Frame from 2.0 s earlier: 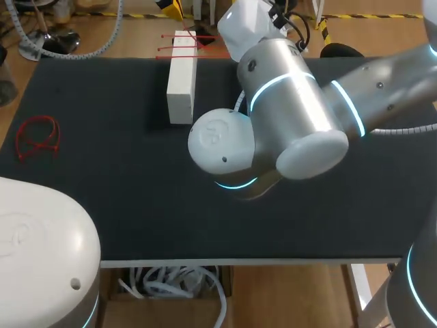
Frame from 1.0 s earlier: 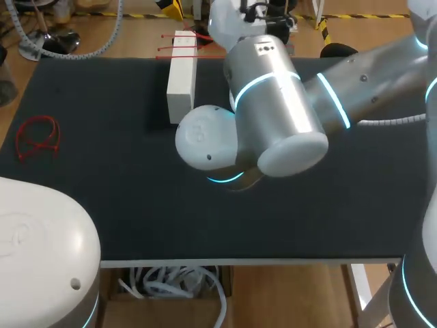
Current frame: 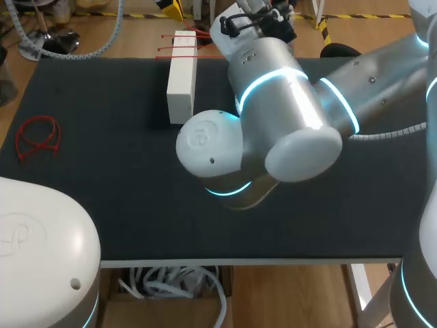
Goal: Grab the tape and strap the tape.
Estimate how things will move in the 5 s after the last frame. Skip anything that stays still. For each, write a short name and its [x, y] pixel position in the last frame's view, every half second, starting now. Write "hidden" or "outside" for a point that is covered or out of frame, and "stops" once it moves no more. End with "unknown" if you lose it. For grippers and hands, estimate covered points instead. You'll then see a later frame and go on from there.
robot's right gripper: outside outside outside outside outside outside outside outside outside [198, 3] [193, 4]

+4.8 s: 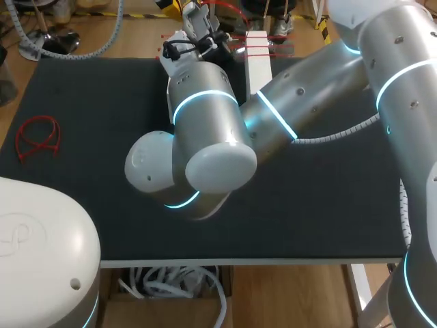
robot's right gripper: [194, 3] [193, 4] outside outside outside outside [209, 3] [204, 4] [202, 6] [194, 8] [193, 7]

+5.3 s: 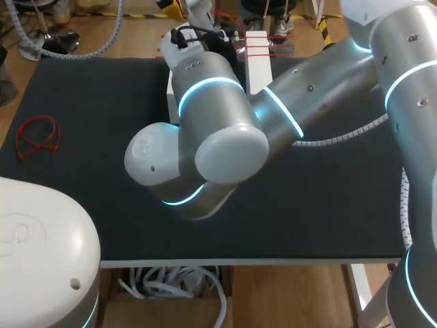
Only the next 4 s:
red zip tie: [213, 31] [213, 31] [212, 31] [210, 30] [202, 38] [186, 58] [124, 81] [76, 105] [61, 117]
robot's left gripper: [179, 12] [179, 12] [179, 12] [179, 12] [179, 12] [148, 36] [88, 62] [36, 90] [25, 104]
robot's right gripper: [195, 5] [196, 5] [210, 2] outside outside stops

